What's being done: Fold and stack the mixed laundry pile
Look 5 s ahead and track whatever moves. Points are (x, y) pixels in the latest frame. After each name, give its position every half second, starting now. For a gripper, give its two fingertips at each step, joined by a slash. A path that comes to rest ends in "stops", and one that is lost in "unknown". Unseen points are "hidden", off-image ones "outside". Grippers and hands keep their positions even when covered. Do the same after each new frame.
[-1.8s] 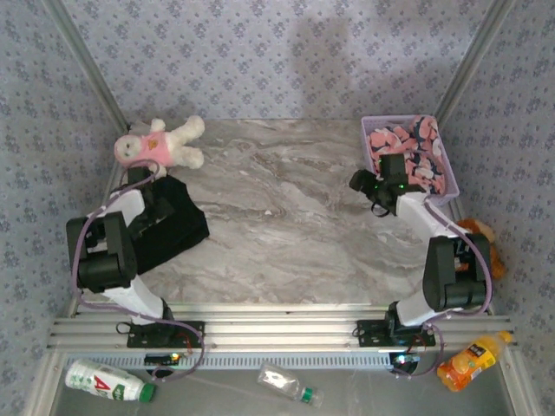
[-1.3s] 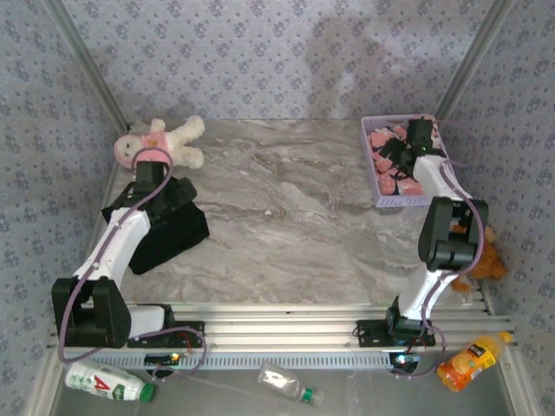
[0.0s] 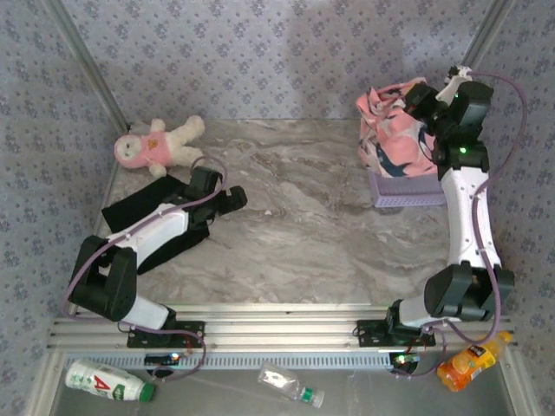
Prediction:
pink shark-print shorts: (400, 130) (329, 161) (288, 208) (288, 207) (289, 192) (290, 157) (298, 183) (306, 210) (303, 213) (294, 200) (285, 188)
robot's left gripper: (214, 208)/(240, 198) (203, 206)/(229, 193) (211, 208)/(236, 197) (232, 190)/(255, 179) (253, 150)/(254, 150) (227, 166)/(237, 163) (226, 179)/(247, 173) (253, 189)/(271, 186) (254, 172)/(255, 172) (219, 89)/(220, 89) (216, 201)/(240, 194)
robot's right gripper: (411, 89)/(411, 89) (320, 121)/(321, 121) (309, 193)/(325, 198) (309, 173)/(329, 177) (313, 151)/(313, 152) (310, 169)/(315, 168) (314, 191)/(335, 193) (290, 179)/(310, 180) (314, 162)/(314, 162) (343, 84)/(343, 84) (348, 209)/(365, 215)

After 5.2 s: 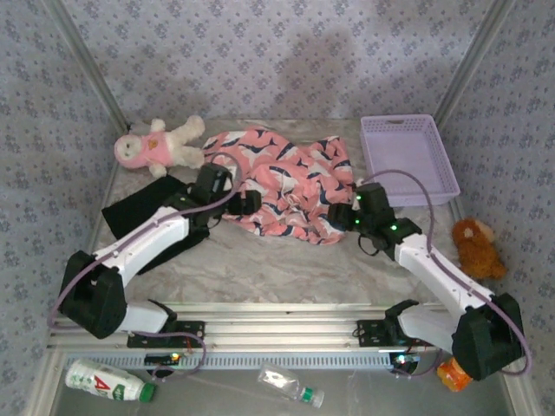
robot's left gripper: (231, 200)/(256, 200) (240, 219)/(264, 223) (250, 217)/(264, 219) (248, 202)/(249, 202) (248, 222)/(265, 219) (264, 220)/(278, 215) (265, 199)/(274, 197) (266, 199)/(267, 199) (255, 243)/(256, 243) (252, 186)/(252, 186) (238, 229)/(253, 220)
robot's right gripper: (332, 212)/(350, 214) (311, 222)/(330, 222) (327, 223)/(328, 223) (338, 209)/(339, 209) (325, 213)/(336, 212) (327, 215)/(340, 215) (331, 224)/(342, 225) (335, 223)/(338, 223) (335, 215)/(336, 215) (340, 179)/(340, 179) (349, 225)/(359, 225)

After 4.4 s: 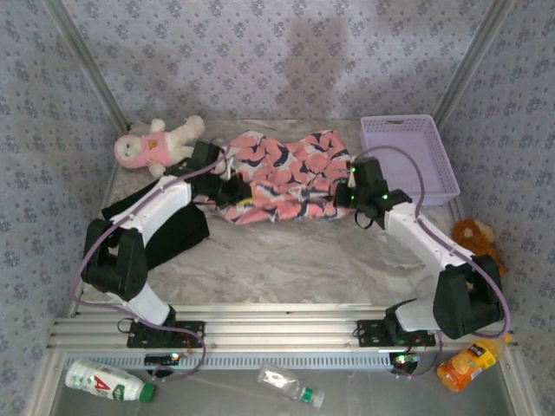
pink shark-print shorts: (285, 179) (289, 183) (293, 188) (296, 190) (291, 192) (286, 196) (285, 198) (272, 196) (275, 189) (283, 185) (284, 182)
robot's left gripper: (252, 199)/(253, 199) (235, 238)/(250, 230) (244, 204)/(259, 196) (240, 193)/(253, 186) (246, 214)/(259, 208) (248, 217)/(265, 211) (254, 229)/(271, 224) (250, 239)/(267, 233) (268, 215)/(285, 208) (213, 212)/(231, 201) (218, 212)/(221, 211)
robot's right gripper: (339, 193)/(340, 193) (352, 230)/(361, 230) (302, 220)/(319, 218) (296, 228)/(307, 228) (316, 207)/(332, 211) (316, 196)/(333, 198) (342, 208)/(363, 212) (295, 182)/(313, 184) (316, 181)/(338, 185) (314, 219)/(336, 223) (323, 217)/(323, 217)

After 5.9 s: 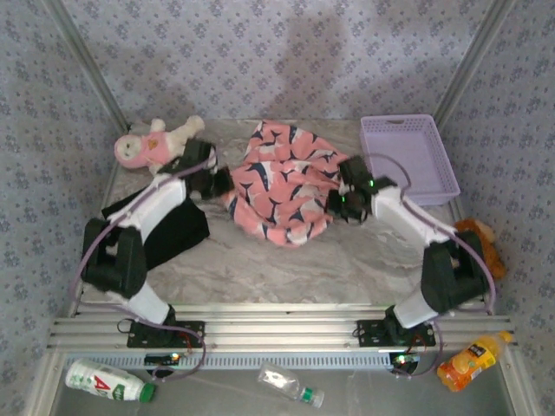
pink shark-print shorts: (285, 182) (280, 91) (292, 165) (291, 172) (291, 174) (289, 187) (287, 200) (285, 209) (285, 209) (284, 193) (284, 176)
robot's left gripper: (231, 188)/(231, 188) (199, 46)/(200, 45) (223, 224)/(235, 219) (244, 185)/(253, 181) (253, 206)/(259, 204) (232, 248)/(245, 243) (222, 240)/(243, 235) (208, 280)/(227, 275) (217, 273)/(218, 273) (208, 209)/(208, 209) (232, 113)/(232, 112)
robot's right gripper: (330, 212)/(330, 212) (342, 60)/(342, 60) (349, 234)/(360, 239) (339, 201)/(352, 206) (328, 207)/(339, 211) (322, 238)/(337, 241) (334, 235)/(360, 242) (340, 247)/(354, 254) (342, 257)/(343, 257) (331, 228)/(334, 229) (345, 181)/(348, 183)

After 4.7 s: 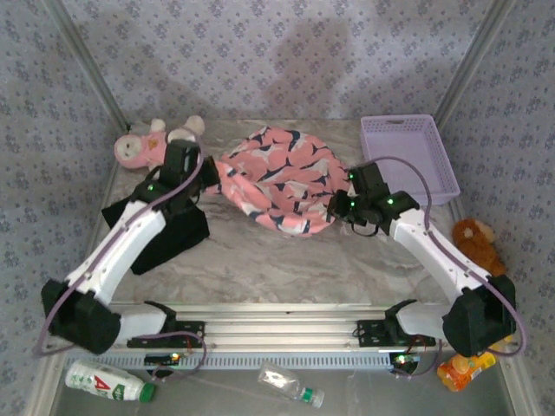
pink shark-print shorts: (283, 179) (285, 172) (289, 169) (292, 170) (284, 195) (280, 209) (284, 205) (290, 205) stops
robot's left gripper: (212, 169)/(212, 169) (244, 109)/(264, 101) (247, 141)/(274, 137) (222, 181)/(248, 173) (203, 212)/(228, 200) (215, 213)/(227, 206) (225, 199)/(235, 193) (226, 197)/(235, 190) (225, 199)/(241, 190) (246, 211)/(263, 206) (228, 196)/(250, 191)
robot's right gripper: (331, 209)/(334, 210) (360, 171)/(368, 180) (321, 171)/(333, 176) (291, 183)/(303, 185) (272, 231)/(285, 230) (311, 208)/(329, 209) (335, 231)/(341, 232) (358, 253)/(358, 253) (343, 232)/(354, 236) (344, 222)/(360, 223) (316, 219)/(330, 220)

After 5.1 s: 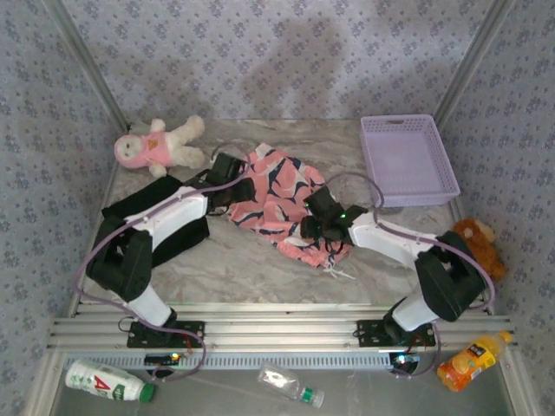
pink shark-print shorts: (290, 205) (291, 209) (288, 213) (285, 216) (283, 216) (281, 215) (280, 214) (283, 211) (286, 208) stops
robot's left gripper: (228, 193)/(248, 189) (224, 209)/(240, 205) (227, 250)/(243, 246) (208, 193)/(230, 184) (228, 183)/(246, 177) (237, 177)/(238, 177) (235, 151)/(236, 151) (225, 157)/(241, 153) (231, 211)/(247, 206) (215, 218)/(230, 213) (245, 198)/(254, 196)
robot's right gripper: (307, 229)/(323, 230) (330, 241)/(347, 244) (332, 219)/(350, 222) (321, 220)/(341, 221) (344, 233)/(364, 240) (342, 237)/(355, 241) (345, 235)/(356, 239) (343, 232)/(357, 238) (347, 234)/(351, 235) (355, 240)/(361, 241) (350, 215)/(378, 226)

